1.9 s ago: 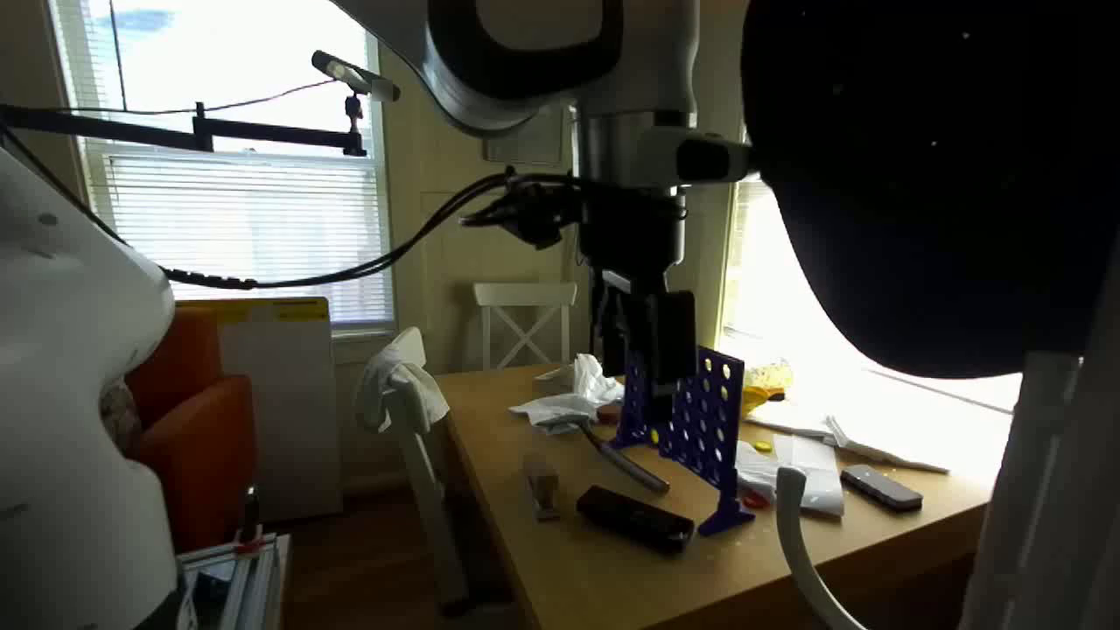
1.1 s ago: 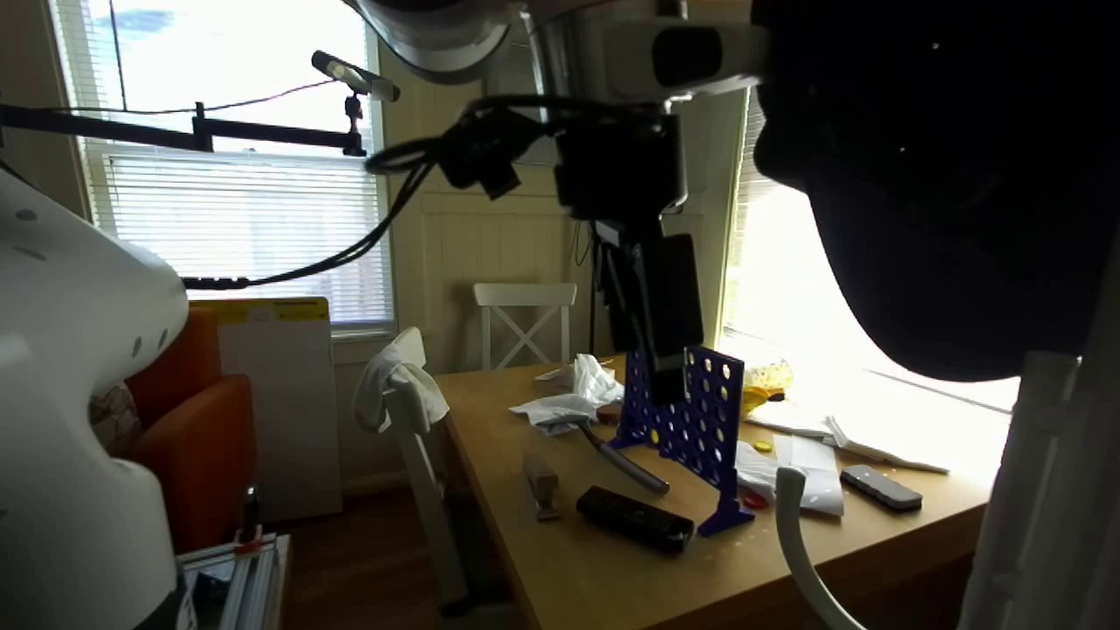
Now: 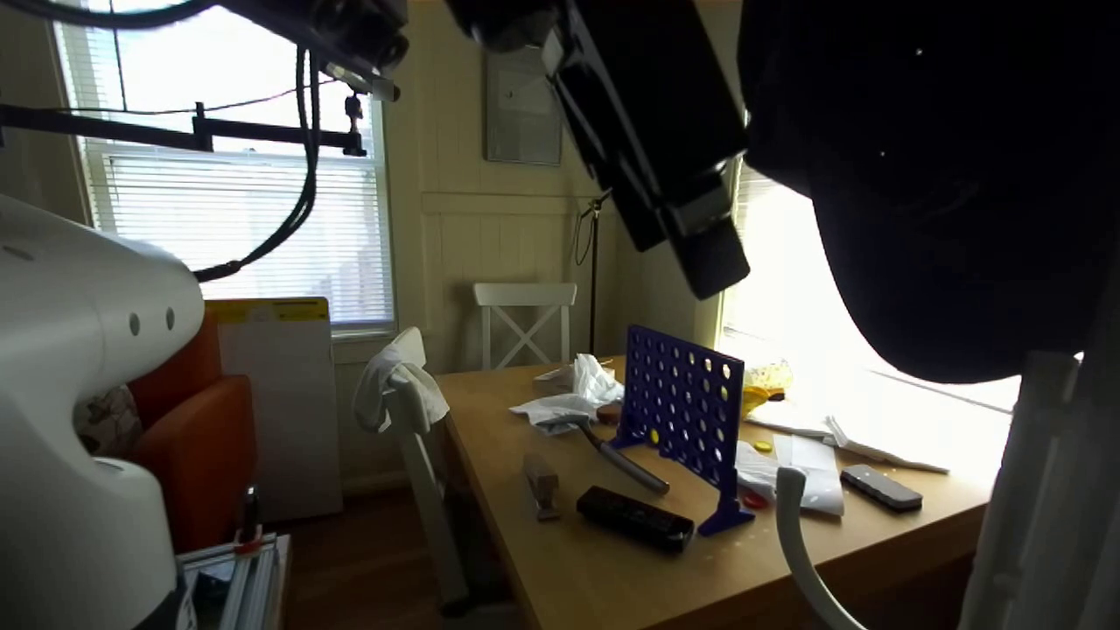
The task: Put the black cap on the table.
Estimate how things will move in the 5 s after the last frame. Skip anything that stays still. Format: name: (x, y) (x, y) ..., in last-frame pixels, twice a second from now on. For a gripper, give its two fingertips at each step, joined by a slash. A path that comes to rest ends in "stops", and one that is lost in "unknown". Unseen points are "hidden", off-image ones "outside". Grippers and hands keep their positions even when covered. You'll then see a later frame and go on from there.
black baseball cap: (945, 161) (945, 161) (945, 161) (948, 161) (952, 161) (955, 161) (960, 157) (972, 149) (949, 144) (877, 112) (851, 63)
black robot gripper: (721, 287)/(649, 243) (767, 239)/(680, 212) (841, 189)/(719, 187) (884, 181)/(759, 189) (906, 203)/(798, 210) (915, 220)/(824, 225) (918, 213)/(837, 221) (892, 209)/(863, 214) (857, 220)/(829, 224) (788, 199)/(760, 201) (772, 142)/(745, 145)

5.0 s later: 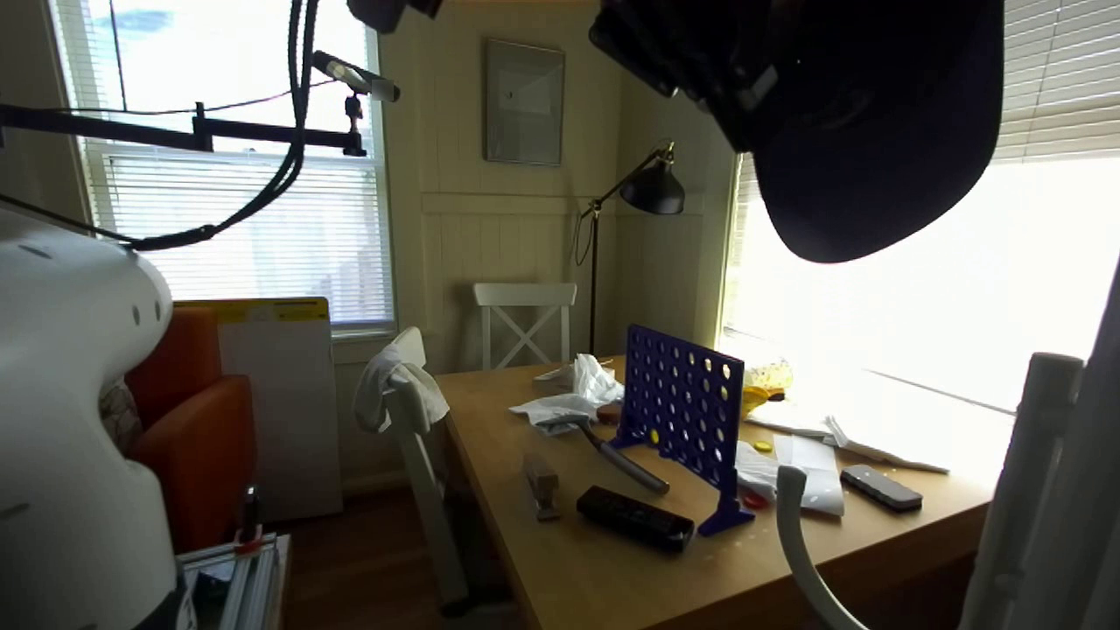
black baseball cap: (851, 63) (834, 30) (810, 6) (725, 24) (620, 85) (530, 165) (477, 240) (481, 302) (511, 319) (536, 329) (555, 356)
black robot gripper: (772, 142)/(745, 145) (759, 95)/(734, 99) (742, 62)/(718, 64) (676, 77)/(653, 79) (590, 132)/(570, 132) (514, 198)/(496, 196) (471, 261)/(454, 257) (478, 316)/(462, 311) (504, 336)/(488, 331) (521, 343)/(507, 338) (539, 370)/(525, 365)

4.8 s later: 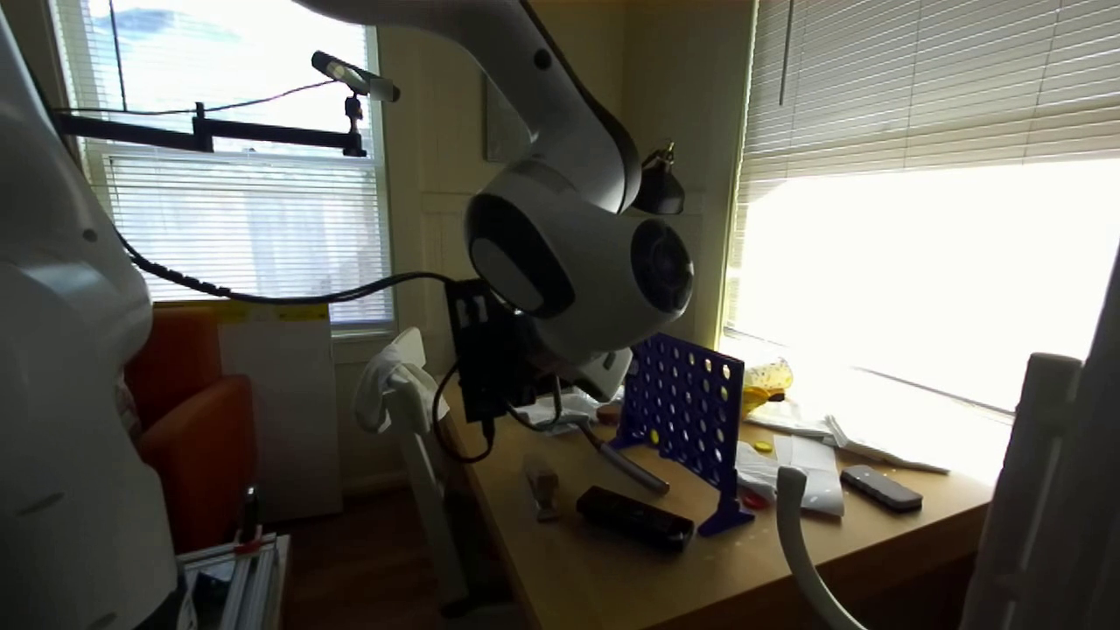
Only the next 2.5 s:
black baseball cap: (549, 343) (563, 376) (577, 399) (591, 445) (595, 451) (598, 455)
black robot gripper: (534, 357)/(520, 352) (547, 390)/(533, 385) (562, 411)/(548, 406) (583, 456)/(559, 450) (591, 438)/(563, 432) (598, 416)/(567, 409)

